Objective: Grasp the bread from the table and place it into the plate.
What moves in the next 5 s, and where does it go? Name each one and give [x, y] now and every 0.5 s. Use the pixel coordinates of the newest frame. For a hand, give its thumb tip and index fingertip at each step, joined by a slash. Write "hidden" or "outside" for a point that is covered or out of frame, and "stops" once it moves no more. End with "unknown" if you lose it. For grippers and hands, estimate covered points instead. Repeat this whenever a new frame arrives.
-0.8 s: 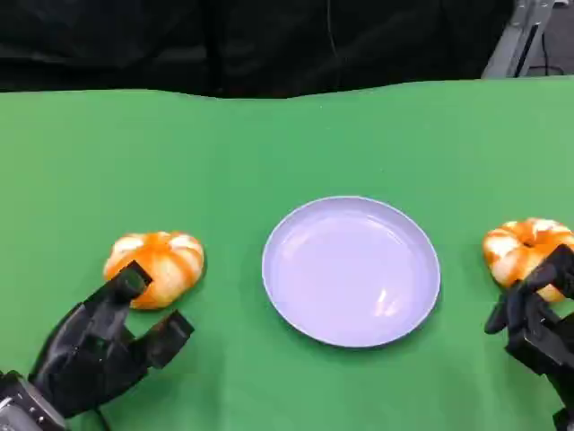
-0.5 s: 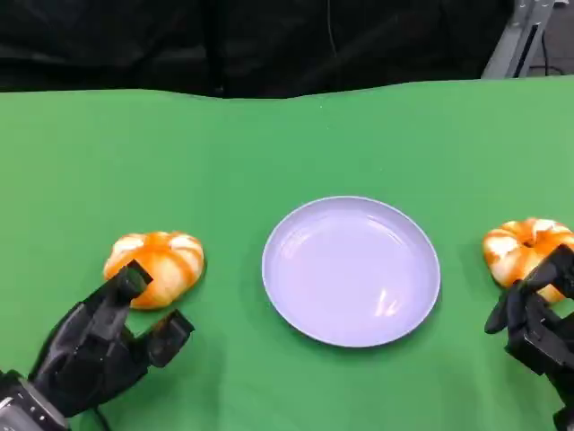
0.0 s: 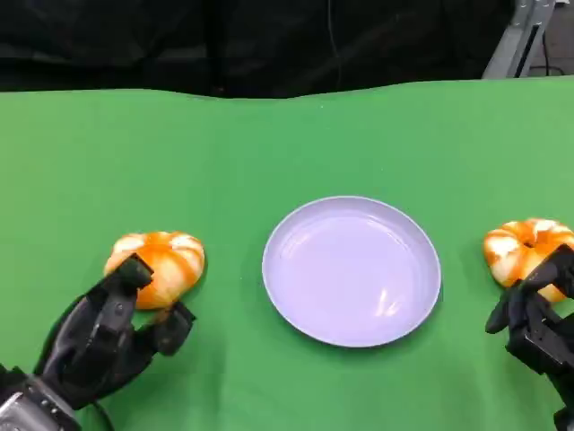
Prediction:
orange and white bread roll: [154, 268] [154, 268] [154, 268] [154, 268] [154, 268] [156, 268] [159, 262] [170, 241] [191, 207] [277, 190] [334, 218]
left robot hand: [128, 286]/[186, 313] [180, 286]/[196, 239] [192, 274]/[197, 192] [180, 286]/[186, 215] [167, 298]/[177, 235] [170, 298]/[179, 239] [178, 291]/[184, 237] [188, 267]/[192, 223] [207, 234]/[210, 198] [285, 224]/[294, 185] [339, 251]/[354, 212]

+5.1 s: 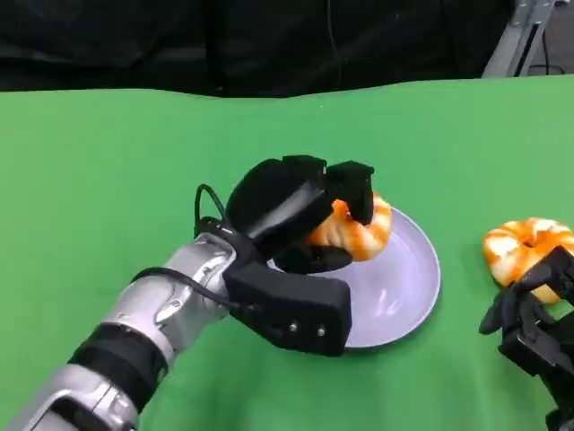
orange and white bread roll: [343, 224] [340, 255] [337, 286] stops
left robot hand: [348, 258]/[365, 219] [339, 277]/[371, 230] [331, 295]/[377, 242] [346, 300]/[374, 207] [285, 268]/[325, 238] [210, 312]/[239, 337] [161, 342]/[186, 396] [157, 331]/[187, 371] [159, 310]/[191, 332] [157, 309]/[190, 330] [154, 309]/[190, 329]

